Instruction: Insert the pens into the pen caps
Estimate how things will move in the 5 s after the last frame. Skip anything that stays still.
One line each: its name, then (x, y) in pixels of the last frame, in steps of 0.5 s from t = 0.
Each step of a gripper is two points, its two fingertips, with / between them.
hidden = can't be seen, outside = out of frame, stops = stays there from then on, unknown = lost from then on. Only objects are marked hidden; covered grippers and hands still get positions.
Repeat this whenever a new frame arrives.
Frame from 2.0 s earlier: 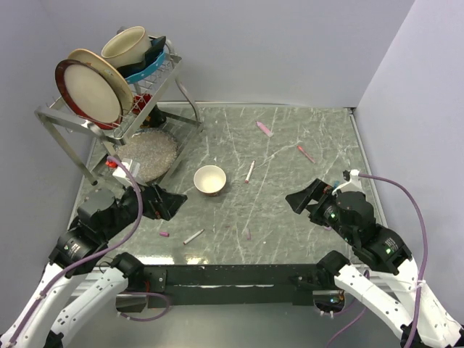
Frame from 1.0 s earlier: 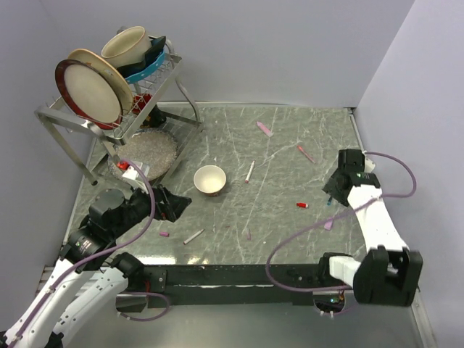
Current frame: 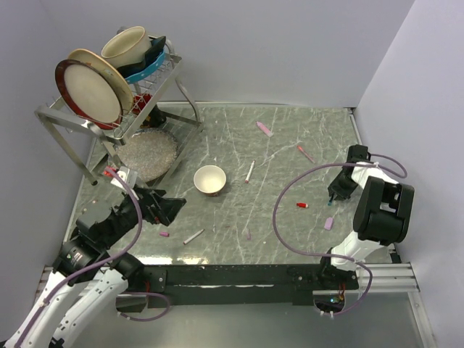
blue pen: (334, 191) (325, 179) (292, 166) (248, 182) (227, 182) (225, 177) (222, 180) (220, 183) (219, 183) (218, 183) (216, 190)
robot's left gripper: (165, 190)/(185, 197) (166, 190)/(185, 197) (179, 190)/(193, 194) (212, 194)/(218, 197) (221, 198)/(222, 201) (225, 197)/(225, 199) (223, 201)/(223, 201) (222, 204)/(222, 205) (221, 204)/(221, 204) (221, 203)/(221, 204) (224, 199)/(224, 199)
robot's right gripper: (330, 194)/(336, 198) (326, 188)/(326, 188) (295, 167)/(295, 167) (239, 191)/(239, 191) (225, 189)/(225, 189) (221, 185)/(221, 185) (218, 177)/(224, 178) (213, 168)/(220, 169) (218, 167)/(229, 169) (216, 170)/(217, 170) (213, 177)/(213, 177)

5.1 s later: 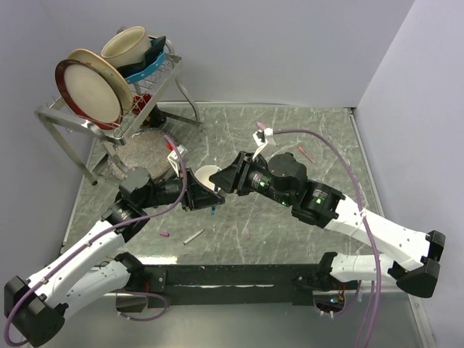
blue pen: (215, 192) (205, 193) (197, 194) (195, 193) stops
robot's left gripper: (224, 199)/(224, 199) (209, 200)/(210, 200) (203, 199)/(203, 200) (202, 198)/(202, 199) stops
robot's right gripper: (210, 176)/(217, 176) (267, 136)/(278, 142) (265, 134)/(275, 137) (261, 144)/(270, 146) (259, 149)/(268, 150) (259, 151)/(266, 151) (253, 154)/(261, 154) (256, 167)/(263, 166) (261, 168)/(269, 168) (263, 159)/(271, 159) (265, 163)/(270, 164)

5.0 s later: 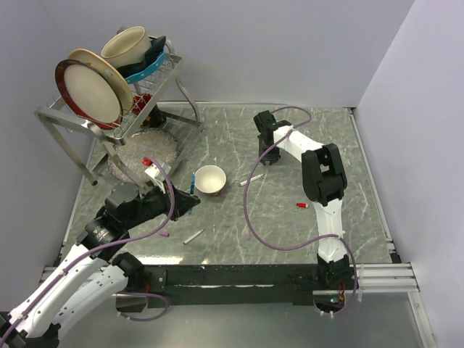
blue pen: (191, 193) (196, 196) (205, 198) (213, 199) (213, 199) (213, 200) (213, 200) (213, 202) (211, 205) (205, 206) (203, 212)
clear pen cap: (268, 162) (268, 164) hidden hidden (215, 178) (215, 172) (215, 175) (215, 183) (213, 184) (207, 185) (205, 193)
robot's left gripper: (199, 198)/(199, 198) (202, 202)/(202, 203) (213, 205)/(213, 206) (220, 205)/(220, 205) (221, 205)/(221, 205) (221, 206)/(221, 206) (221, 205)/(221, 205) (221, 207)/(222, 207) (220, 209)/(220, 209) (211, 213)/(211, 214) (212, 217)/(212, 218)
robot's right gripper: (265, 163)/(271, 164) (267, 168)/(270, 168) (259, 165)/(262, 165) (227, 172)/(230, 172) (216, 173)/(219, 173) (215, 167)/(218, 167) (214, 168)/(217, 169) (214, 177)/(217, 177) (205, 190)/(214, 191) (201, 182)/(217, 182) (196, 176)/(211, 174)

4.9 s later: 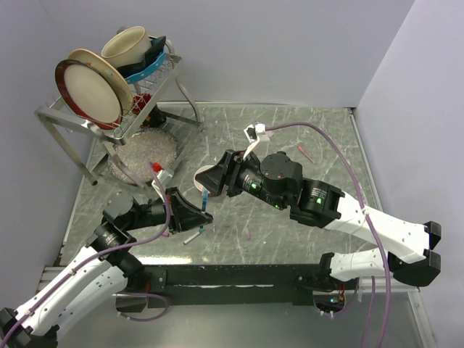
blue pen: (203, 212) (203, 212) (208, 213) (213, 210) (214, 211) (256, 197) (273, 194) (277, 194) (280, 193) stops
clear pen cap: (205, 193) (205, 193) (212, 194) (218, 191) (220, 192) (259, 181) (275, 179) (279, 180) (282, 180) stops
robot's left gripper: (212, 217)/(212, 218) (212, 217)/(212, 218) (216, 217)/(216, 218) (220, 213)/(221, 214) (219, 204)/(220, 208) (198, 190)/(210, 204) (184, 187)/(201, 198) (181, 186)/(199, 197) (179, 186)/(197, 197) stops
robot's right gripper: (196, 175)/(211, 172) (199, 179)/(206, 177) (210, 184)/(211, 183) (215, 183)/(217, 183) (218, 178)/(221, 178) (258, 163)/(261, 164) (279, 175)/(282, 175) (277, 171)/(282, 172) (274, 166)/(283, 169) (258, 164)/(266, 170) (251, 173)/(258, 178)

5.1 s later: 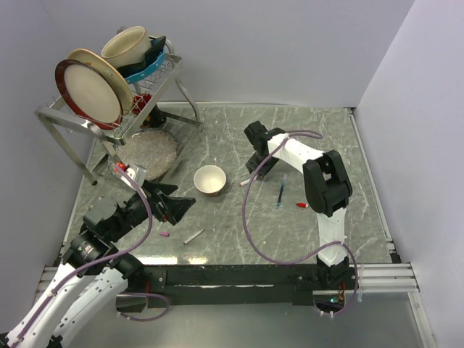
white marker with pink tip: (252, 180) (252, 181) (255, 184) (252, 189) (240, 186) (233, 189) (231, 185) (227, 183) (228, 186) (234, 185) (249, 186)
robot's left gripper: (177, 186)/(194, 197) (175, 186)/(192, 197) (173, 186)/(191, 197) (180, 193)/(195, 200) (208, 199)/(217, 202) (224, 198)/(230, 200) (231, 199)/(231, 199) (230, 197)/(230, 197) (229, 200)/(229, 200) (195, 195)/(204, 187) (160, 230)/(165, 215)
robot's right gripper: (252, 173)/(258, 178) (253, 179)/(258, 182) (257, 181)/(257, 181) (256, 184)/(257, 184) (241, 181)/(242, 182) (233, 186)/(233, 186) (230, 182)/(230, 182) (224, 180)/(227, 181) (218, 189)/(220, 190) (225, 185)/(227, 186) (240, 186)/(243, 187)

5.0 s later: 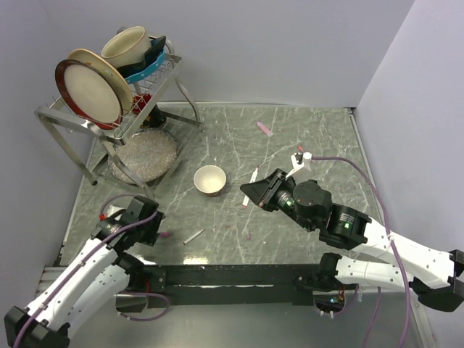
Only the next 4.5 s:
white marker with pink tip: (250, 186) (252, 185) (253, 185) (252, 190) (242, 210) (221, 223) (207, 226) (204, 221) (204, 219) (204, 217)
small magenta pen cap: (164, 234) (164, 234) (164, 234) (165, 231) (167, 217) (191, 191) (196, 188) (198, 191) stops
robot's left gripper: (158, 232)/(162, 216) (156, 234)/(160, 222) (161, 239)/(163, 230) (162, 237)/(163, 235) (166, 214)/(166, 214) (191, 183)/(191, 183) (197, 187)/(197, 187) (198, 189)/(199, 189) stops
robot's right gripper: (242, 185)/(244, 187) (243, 185)/(246, 186) (245, 184)/(248, 185) (246, 185)/(249, 186) (233, 210)/(235, 210) (210, 232)/(212, 230) (198, 230)/(199, 229) (197, 226)/(198, 225) (197, 224)/(199, 222) (197, 222)/(199, 221)

